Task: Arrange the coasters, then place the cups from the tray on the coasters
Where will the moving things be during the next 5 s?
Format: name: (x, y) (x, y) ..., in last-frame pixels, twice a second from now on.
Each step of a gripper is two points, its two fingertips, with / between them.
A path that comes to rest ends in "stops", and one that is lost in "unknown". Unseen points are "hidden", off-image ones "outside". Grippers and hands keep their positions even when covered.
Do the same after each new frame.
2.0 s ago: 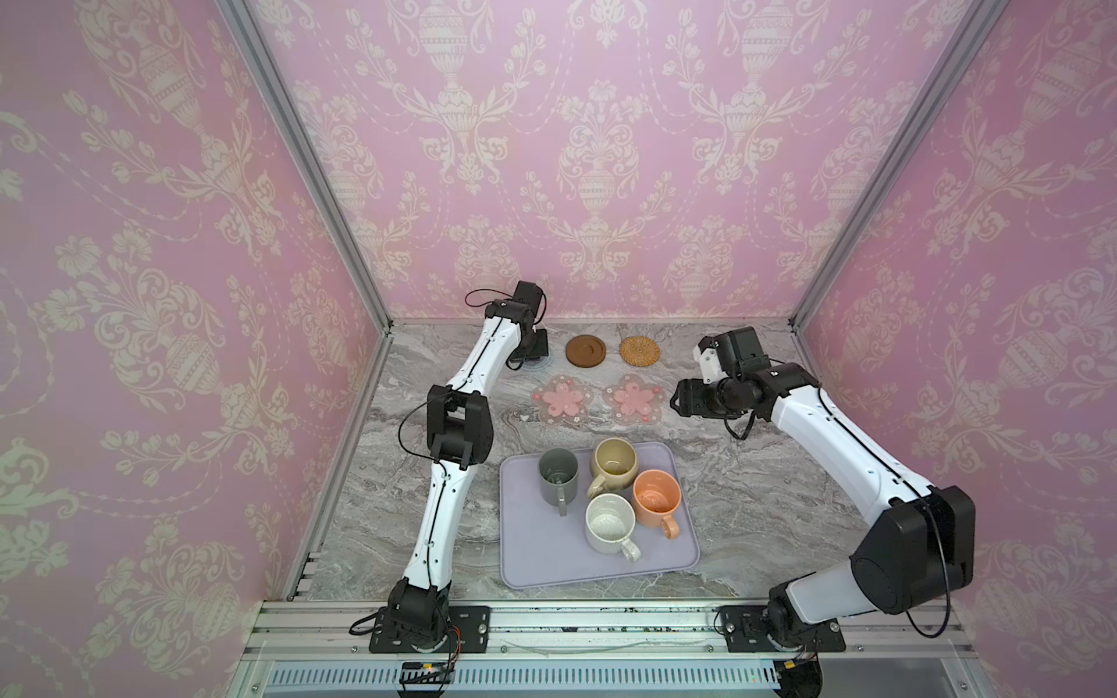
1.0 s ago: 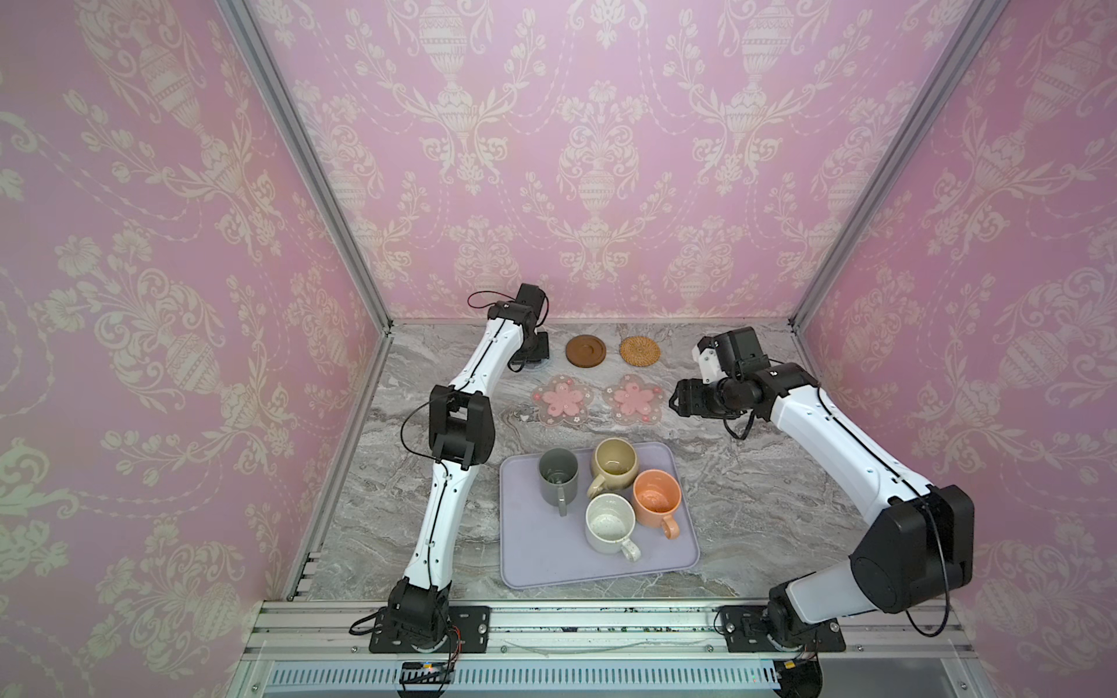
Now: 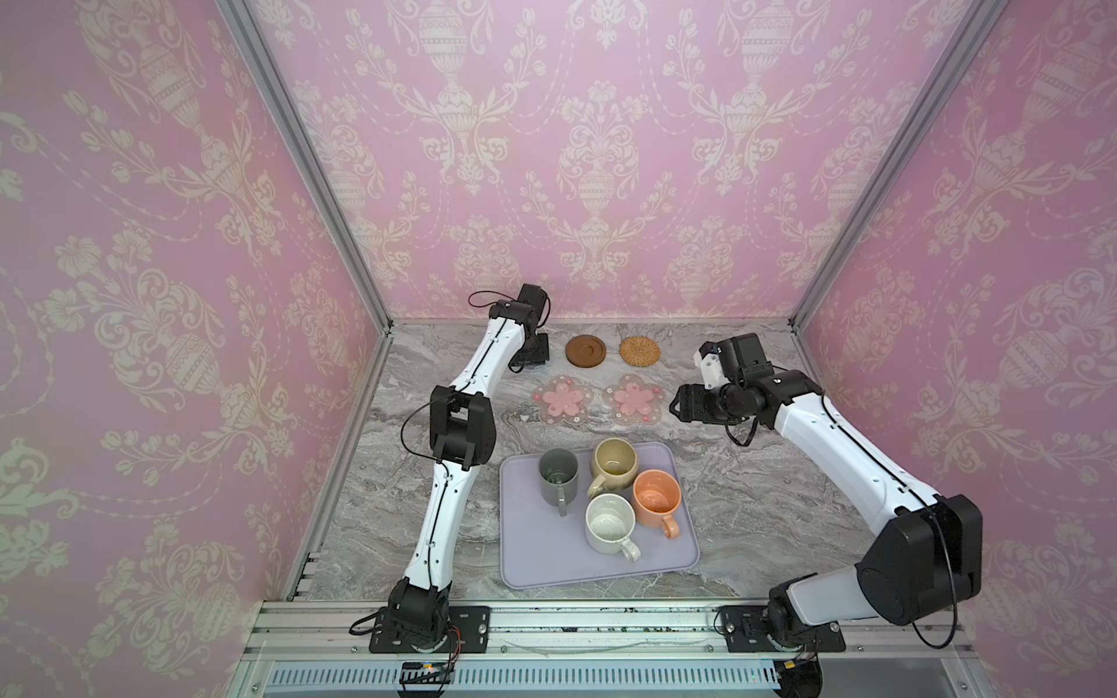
robot's left gripper: (523, 362)/(538, 361) (519, 352)/(536, 351) (501, 372)/(518, 372) (480, 401)/(499, 401) (487, 421)/(506, 422) (484, 443)/(504, 444) (483, 445)/(504, 446) (488, 451)/(508, 452) (490, 452)/(511, 453) stops
robot's right gripper: (671, 408)/(700, 411) (676, 414)/(704, 417) (679, 430)/(706, 432) (674, 451)/(702, 454) (677, 484)/(705, 486) (686, 504)/(714, 506) (682, 524)/(702, 525) (678, 539)/(686, 538) (661, 535)/(665, 534) (665, 531)/(670, 529) (680, 519)/(688, 518)

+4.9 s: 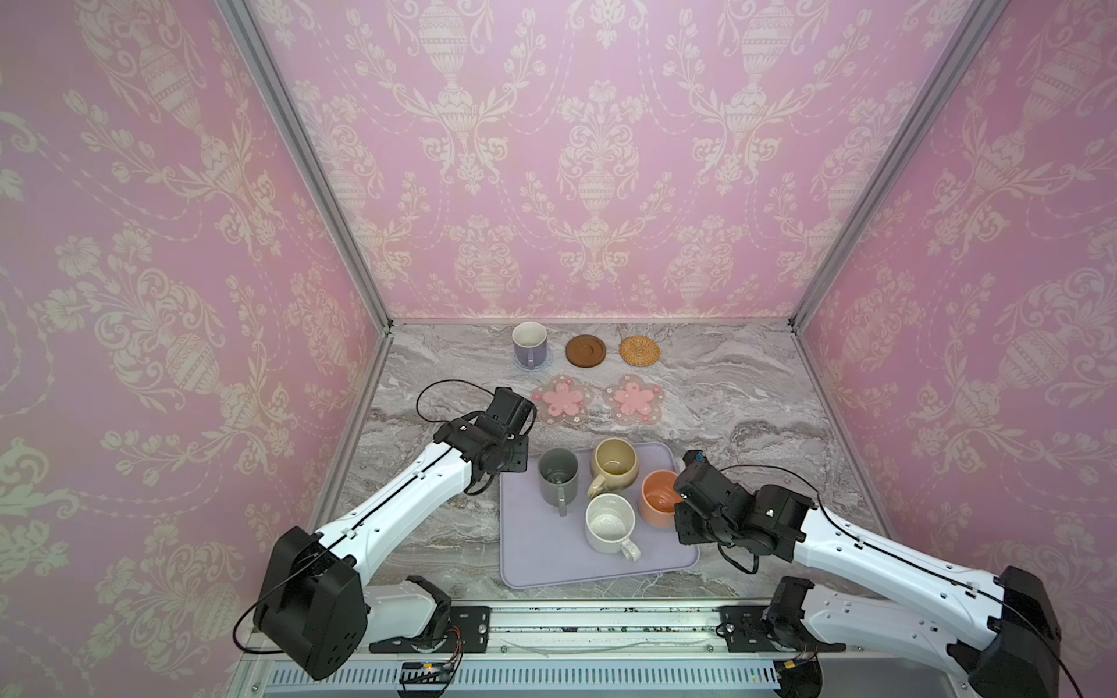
orange mug: (663, 499) (668, 499) (668, 499) (668, 499) (666, 499) (662, 498) (660, 493) (660, 487) (663, 485) (668, 482) (664, 454)
robot's right gripper: (678, 520)/(685, 519) (684, 514)/(705, 510) (684, 513)/(717, 505) (675, 517)/(706, 505) (671, 524)/(700, 511) (669, 525)/(685, 518) (669, 522)/(680, 518) (669, 517)/(676, 514) (671, 515)/(678, 513) (677, 511)/(685, 509) (672, 483)/(680, 480)

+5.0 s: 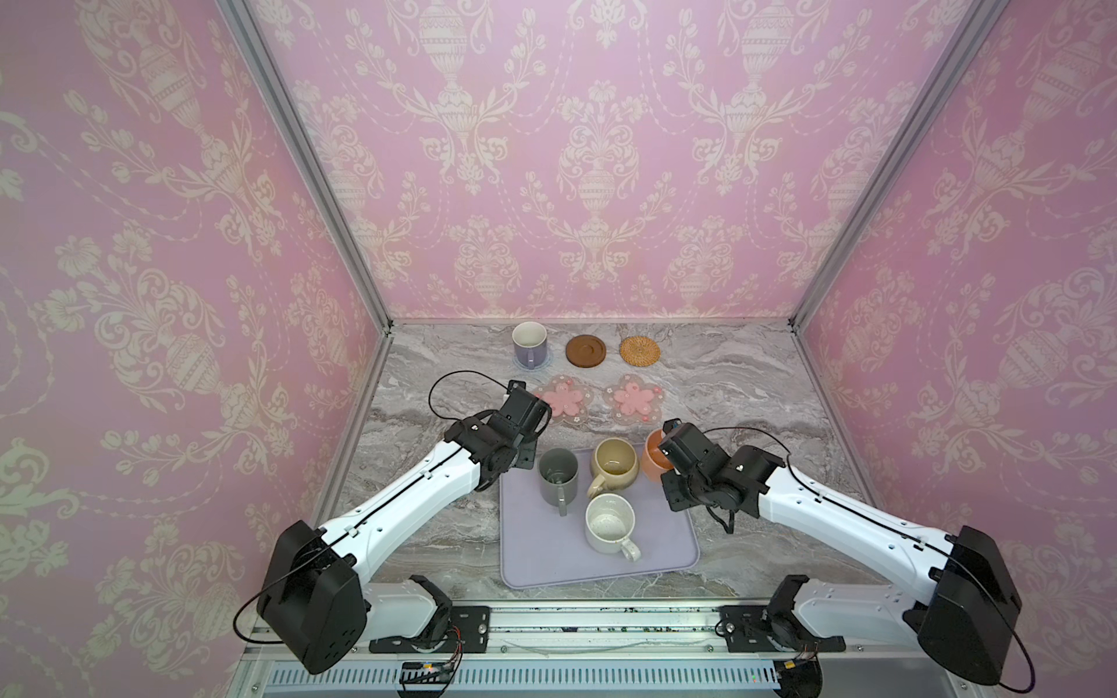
orange mug: (665, 457) (653, 414) (630, 387) (609, 369) (596, 356) (592, 351) (593, 335) stops
robot's left gripper: (501, 442)/(522, 444) (483, 415)/(504, 416) (476, 404)/(496, 404) (475, 402)/(496, 401) (483, 404)/(502, 403) (486, 403)/(505, 402) (490, 409)/(509, 408) (493, 412)/(511, 410) stops
robot's right gripper: (672, 485)/(680, 482) (664, 441)/(672, 439) (639, 414)/(646, 412) (618, 389)/(625, 388) (604, 371)/(611, 370) (599, 369)/(605, 368) (597, 354)/(603, 353) (594, 358)/(600, 357) (593, 358)/(599, 358) (588, 350)/(597, 349) (587, 350)/(596, 350)

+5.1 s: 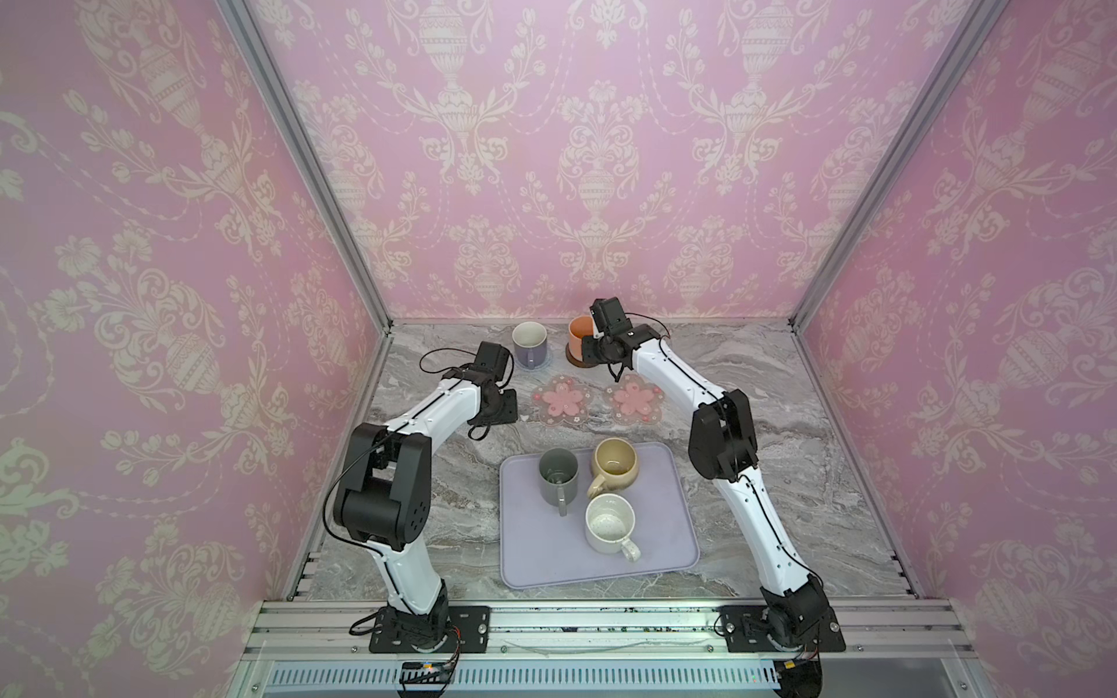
robot's left gripper: (493, 417)/(510, 415) (491, 413)/(509, 410) (483, 416)/(502, 413) (484, 424)/(503, 422) (485, 448)/(506, 447) (484, 468)/(504, 466) (487, 472)/(507, 471) (495, 472)/(516, 472) (498, 463)/(519, 463) (493, 464)/(513, 463) (485, 472)/(506, 471)
robot's right gripper: (585, 350)/(596, 350) (588, 334)/(604, 334) (622, 355)/(640, 354) (666, 391)/(688, 389) (689, 441)/(711, 439) (684, 453)/(705, 453) (679, 458)/(698, 457) (675, 465)/(694, 465) (660, 480)/(672, 479) (629, 477)/(631, 476) (587, 478)/(587, 478)

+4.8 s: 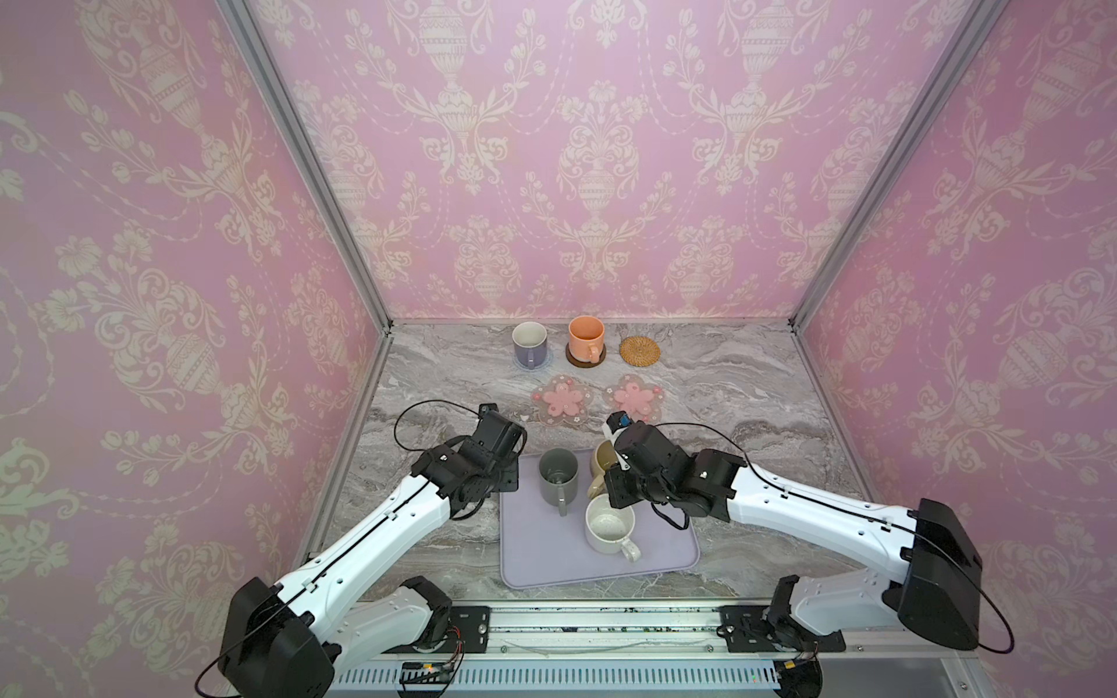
robot's right gripper: (605, 479)/(606, 478) (581, 478)/(581, 478) (586, 480)/(586, 480) (588, 480)/(589, 480) (617, 485)/(617, 485) (637, 489)/(637, 489) (650, 489)/(654, 487) (649, 489)/(667, 481) (644, 491)/(662, 481) (641, 484)/(658, 473) (636, 485)/(644, 479)

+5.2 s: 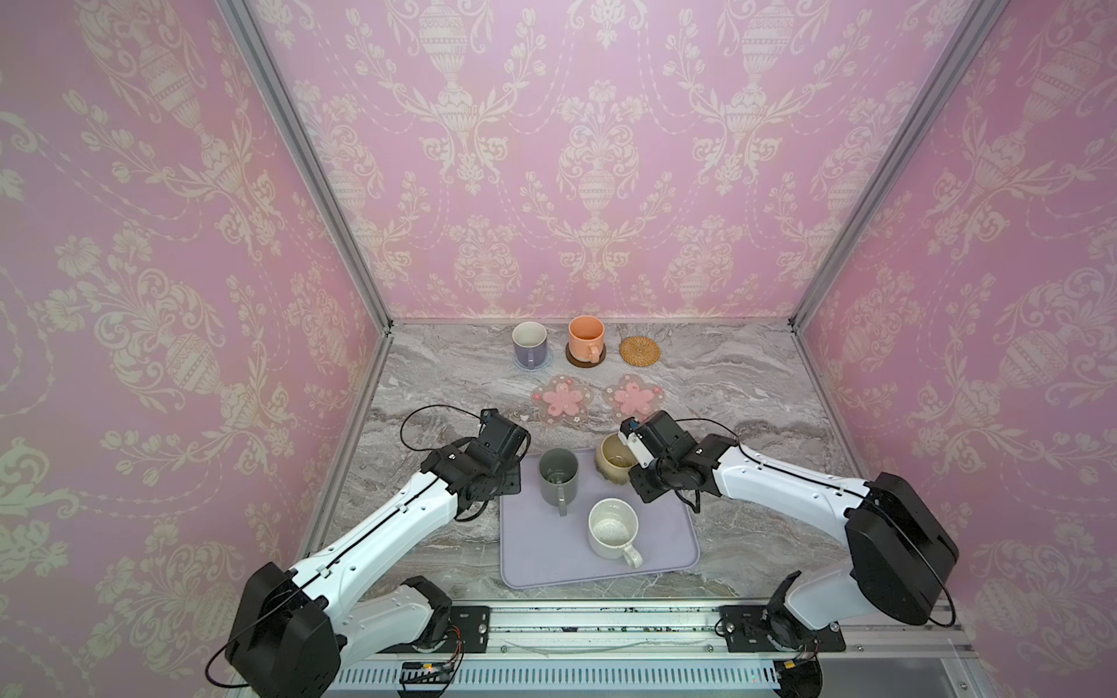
tan mug: (620, 461) (621, 455) (647, 449) (671, 429) (673, 398) (658, 366) (646, 350) (642, 337) stops
robot's left gripper: (491, 476)/(511, 474) (491, 475)/(511, 474) (490, 477)/(510, 475) (496, 468)/(516, 466) (502, 441)/(521, 438) (500, 423)/(519, 420) (497, 414)/(514, 411) stops
robot's right gripper: (633, 482)/(641, 478) (634, 480)/(640, 477) (660, 477)/(666, 474) (682, 457)/(689, 455) (682, 422)/(689, 421) (666, 388)/(672, 388) (651, 361)/(658, 361) (648, 351)/(654, 350) stops

